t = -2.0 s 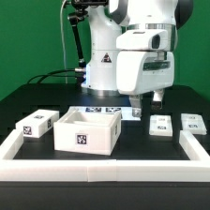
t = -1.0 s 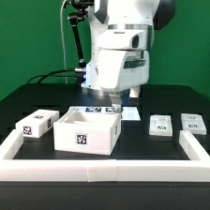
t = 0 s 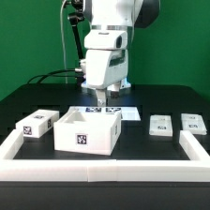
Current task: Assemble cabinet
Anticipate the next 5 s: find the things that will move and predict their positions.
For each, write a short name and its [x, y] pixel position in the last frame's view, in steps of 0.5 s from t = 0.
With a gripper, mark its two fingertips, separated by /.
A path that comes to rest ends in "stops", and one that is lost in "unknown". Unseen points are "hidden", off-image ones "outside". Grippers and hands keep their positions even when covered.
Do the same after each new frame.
white cabinet body: [87, 132] [87, 132] [87, 132] [87, 132] [87, 132] [89, 131] [104, 136] [116, 139] [132, 142] [142, 144] [152, 145]
gripper: [102, 107]/[113, 100] [104, 114]/[112, 106] [104, 124]/[113, 114] [105, 125]/[111, 118] [108, 122]/[109, 121] [108, 122]/[109, 121] [120, 125]/[120, 124] [122, 125]/[122, 125] [143, 131]/[143, 130] [162, 135]/[162, 135] [168, 135]/[168, 134]

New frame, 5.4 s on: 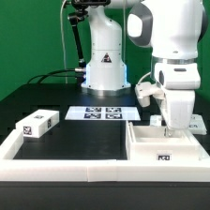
white cabinet door panel: [193, 124] [193, 124] [193, 124] [193, 124] [193, 124] [193, 124] [193, 124] [193, 124] [187, 121] [177, 118] [168, 115]
gripper: [169, 138]/[166, 131] [167, 124]/[165, 113] [183, 112]/[182, 103] [193, 118]/[192, 109] [196, 122]/[195, 112] [197, 125]/[195, 116] [195, 124]/[194, 120] [194, 122]/[194, 121] [189, 112]/[188, 111] [168, 112]/[168, 111] [167, 112]/[167, 111]

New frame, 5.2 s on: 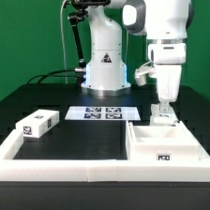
white cabinet door panel: [164, 114] [164, 114] [163, 114] [164, 116] [164, 117] [167, 121] [168, 124] [170, 128] [172, 132] [173, 133] [173, 134]
gripper: [165, 112]/[165, 111] [165, 112]/[165, 111] [165, 112]/[165, 111] [164, 113]/[164, 112] [164, 114]/[164, 113] [167, 119]/[166, 118] [167, 119]/[166, 118] [169, 125]/[169, 124] [172, 130]/[171, 129] [172, 133]/[171, 132] [172, 134]/[171, 131]

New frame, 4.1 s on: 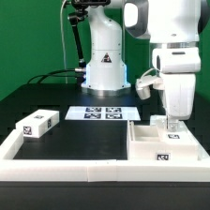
white cabinet door panel: [161, 126] [161, 126] [161, 126] [161, 126] [161, 126] [161, 126] [161, 126] [161, 126] [160, 124] [158, 120] [156, 117]
gripper: [172, 131]/[171, 130] [172, 133]/[171, 132] [173, 135]/[170, 129] [172, 129]/[165, 117] [165, 110]/[163, 102] [162, 109]/[162, 101] [161, 118]/[163, 109] [161, 126]/[163, 115] [161, 125]/[162, 121] [162, 123]/[162, 122] [159, 115]/[159, 114]

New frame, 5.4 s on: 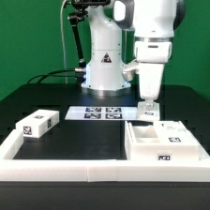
white cabinet door panel: [148, 112] [139, 113] [139, 114] [139, 116] [140, 117] [141, 118] [142, 121] [143, 125] [146, 130] [148, 134] [148, 133]
gripper: [149, 108]/[149, 107] [139, 108]/[140, 108] [138, 111]/[138, 110] [138, 111]/[138, 110] [139, 113]/[139, 112] [139, 114]/[139, 113] [141, 118]/[140, 117] [141, 123]/[141, 122] [144, 126]/[144, 125] [147, 132]/[146, 130] [146, 131]/[146, 130]

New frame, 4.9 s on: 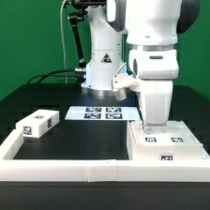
white cabinet body: [162, 147] [162, 147] [162, 147] [162, 147] [162, 147] [162, 147] [162, 147] [162, 147] [162, 146] [160, 145] [158, 144]
white cabinet door panel: [175, 134] [175, 134] [175, 134] [175, 134] [175, 134] [175, 134] [175, 134] [175, 134] [175, 134] [172, 132] [171, 130]
white cabinet door panel: [148, 134] [148, 133] [148, 133] [148, 133] [148, 133] [148, 133] [148, 133] [148, 133] [148, 133] [146, 132] [145, 131]
gripper: [147, 132]/[146, 130] [143, 118]/[142, 112] [143, 114]/[145, 105] [137, 113]/[150, 106] [134, 114]/[163, 108] [132, 116]/[167, 111] [132, 120]/[168, 116] [133, 136]/[168, 132] [133, 142]/[169, 138] [146, 142]/[154, 141] [147, 136]/[147, 136]

